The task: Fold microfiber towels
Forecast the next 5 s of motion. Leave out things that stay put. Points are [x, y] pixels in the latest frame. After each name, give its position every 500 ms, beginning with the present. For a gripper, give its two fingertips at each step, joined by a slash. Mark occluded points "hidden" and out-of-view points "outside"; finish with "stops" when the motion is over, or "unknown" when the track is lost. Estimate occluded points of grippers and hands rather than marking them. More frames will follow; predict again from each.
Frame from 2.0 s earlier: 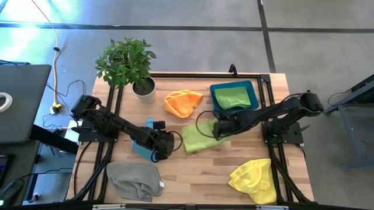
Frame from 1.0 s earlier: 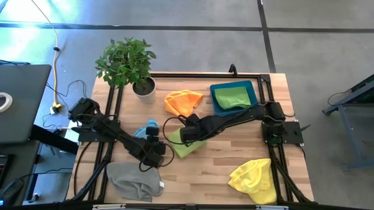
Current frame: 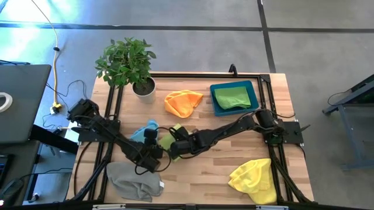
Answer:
light green towel: [174, 142] [169, 145] [169, 146] [170, 147] [170, 148] [171, 149] [171, 149] [170, 150] [169, 150] [191, 133] [214, 112]
robot's left gripper: [155, 143]/[154, 147] [150, 146]/[149, 150] [144, 145]/[144, 149] [142, 147]/[142, 152] stops
robot's right gripper: [178, 143]/[178, 143] [168, 145]/[168, 145] [166, 150]/[166, 150] [164, 153]/[166, 151] [169, 148]/[172, 143] [176, 134]/[180, 130] [176, 137]/[179, 132] [176, 139]/[179, 134] [175, 140]/[175, 139] [196, 123]/[196, 123] [220, 97]/[220, 97]

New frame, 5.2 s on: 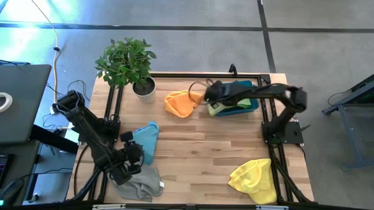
light green towel: [222, 104] [227, 98] [229, 97] stops
yellow towel: [255, 180] [255, 180] [255, 180] [255, 180] [255, 180] [255, 180] [254, 179] [253, 178] [240, 166] [217, 144] [207, 135]
robot's left gripper: [143, 146]/[144, 150] [146, 139]/[147, 143] [147, 136]/[149, 140] [147, 136]/[149, 140] [148, 135]/[150, 139] [149, 133]/[151, 137] [150, 132]/[152, 136] [150, 132]/[151, 136] [150, 133]/[151, 137] [150, 134]/[151, 138] [159, 139]/[159, 143]
robot's right gripper: [224, 91]/[224, 91] [235, 90]/[235, 90] [238, 93]/[238, 93] [237, 93]/[241, 90] [230, 121]/[234, 117] [242, 170]/[246, 166] [253, 179]/[259, 177] [249, 180]/[255, 178] [224, 162]/[229, 159] [194, 134]/[199, 131] [205, 144]/[206, 138]

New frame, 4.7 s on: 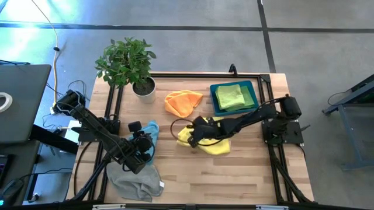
robot's left gripper: [151, 134]/[152, 138] [164, 141]/[164, 145] [166, 139]/[166, 143] [166, 137]/[167, 141] [166, 137]/[167, 141] [166, 138]/[167, 142] [166, 141]/[166, 145] stops
robot's right gripper: [190, 133]/[193, 129] [215, 145]/[215, 139] [217, 144]/[218, 138] [216, 145]/[216, 141] [217, 145]/[217, 142] [217, 144]/[217, 144] [219, 149]/[219, 148] [218, 151]/[218, 149] [218, 149]/[218, 148] [217, 148]/[217, 146] [216, 144]/[217, 142]

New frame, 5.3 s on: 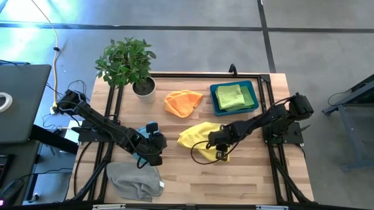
yellow towel: [206, 139] [207, 140] [207, 140] [207, 140] [206, 140] [206, 140] [203, 138] [189, 123] [187, 100] stops
robot's left gripper: [166, 141]/[167, 145] [168, 140]/[168, 144] [182, 147]/[180, 151] [183, 144]/[181, 148] [180, 146]/[178, 150] [178, 139]/[178, 139] [173, 125]/[173, 125] [167, 100]/[167, 100] [163, 81]/[163, 81] [162, 79]/[162, 80] [156, 64]/[156, 64]
robot's right gripper: [217, 149]/[218, 146] [218, 146]/[218, 146] [218, 149]/[219, 149] [221, 150]/[221, 150] [222, 146]/[222, 146] [219, 142]/[219, 142] [218, 122]/[218, 122] [215, 100]/[215, 100] [217, 75]/[217, 75] [216, 74]/[216, 74] [217, 57]/[217, 57]

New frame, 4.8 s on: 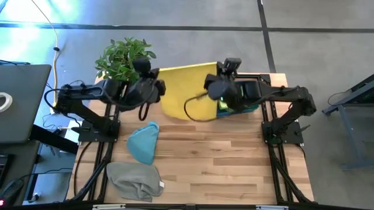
yellow towel: [188, 92] [188, 106] [187, 121] [186, 138] [184, 150] [185, 150] [186, 146] [186, 143] [186, 141] stops
robot's left gripper: [158, 68]/[158, 68] [162, 80]/[162, 80] [169, 140]/[169, 140] [166, 180]/[166, 180] [162, 194]/[162, 194] [164, 160]/[164, 160] [162, 141]/[162, 141] [162, 134]/[162, 134] [163, 129]/[163, 129] [160, 125]/[160, 126] [159, 120]/[158, 125]
robot's right gripper: [218, 62]/[218, 62] [214, 70]/[214, 70] [205, 128]/[205, 128] [210, 162]/[210, 162] [214, 178]/[214, 178] [203, 146]/[203, 146] [202, 132]/[202, 132] [202, 124]/[202, 124] [203, 125]/[203, 125] [203, 120]/[203, 120] [207, 120]/[206, 117]

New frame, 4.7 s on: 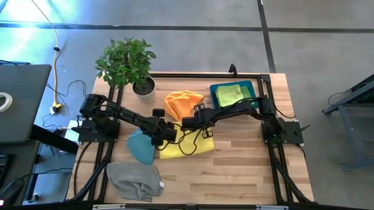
yellow towel: [186, 139] [186, 139] [186, 138] [186, 138] [195, 137] [197, 136] [197, 136] [198, 136] [197, 137] [196, 137] [200, 137]
robot's left gripper: [160, 123]/[160, 126] [159, 126]/[158, 131] [169, 138]/[168, 143] [166, 134]/[167, 139] [168, 136]/[169, 140] [171, 137]/[172, 141] [171, 136]/[172, 141] [171, 136]/[172, 141] [172, 136]/[172, 140] [180, 133]/[180, 138] [183, 134]/[182, 139]
robot's right gripper: [203, 120]/[203, 119] [212, 122]/[211, 118] [207, 134]/[209, 130] [202, 141]/[204, 138] [215, 140]/[217, 137] [228, 138]/[230, 135] [225, 136]/[227, 134] [220, 132]/[226, 130] [215, 133]/[220, 132] [217, 131]/[218, 131] [222, 129]/[222, 129]

